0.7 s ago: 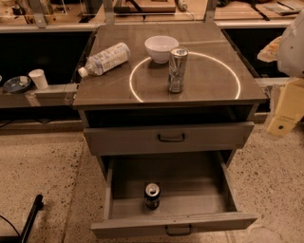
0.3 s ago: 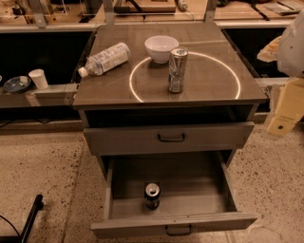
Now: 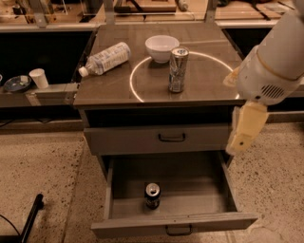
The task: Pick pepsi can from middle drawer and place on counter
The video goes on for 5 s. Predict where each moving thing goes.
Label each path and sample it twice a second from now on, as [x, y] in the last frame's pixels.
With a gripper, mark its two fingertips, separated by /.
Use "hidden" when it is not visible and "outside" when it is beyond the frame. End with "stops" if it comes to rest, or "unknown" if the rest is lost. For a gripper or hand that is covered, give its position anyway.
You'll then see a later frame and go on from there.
dark blue pepsi can: [152, 196] [152, 196] [152, 196] [152, 196] [152, 196] [152, 196] [152, 196] [152, 196] [152, 196] [152, 198] [160, 192]
robot gripper: [224, 83]/[231, 152] [191, 121]/[194, 184] [177, 136]/[179, 196] [173, 144]/[175, 203] [169, 162]/[170, 219] [161, 165]/[159, 216] [153, 168]/[150, 206] [148, 172]/[145, 202] [148, 175]/[143, 206] [145, 183]/[143, 202] [153, 179]/[152, 196]

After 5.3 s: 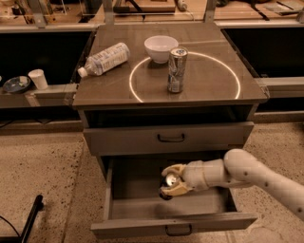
dark blue pepsi can: [169, 187] [185, 183] [195, 171] [215, 142] [231, 112] [226, 97] [225, 71] [231, 51] [240, 48] [233, 60] [232, 64]
robot gripper: [162, 174]/[161, 190] [177, 170]/[178, 187] [187, 157]/[187, 175] [206, 127]/[206, 147] [221, 94]/[223, 115] [214, 79]/[217, 94] [216, 52]/[215, 64] [225, 32]/[221, 43] [235, 30]/[228, 40] [232, 37]/[222, 50] [240, 32]/[222, 55]

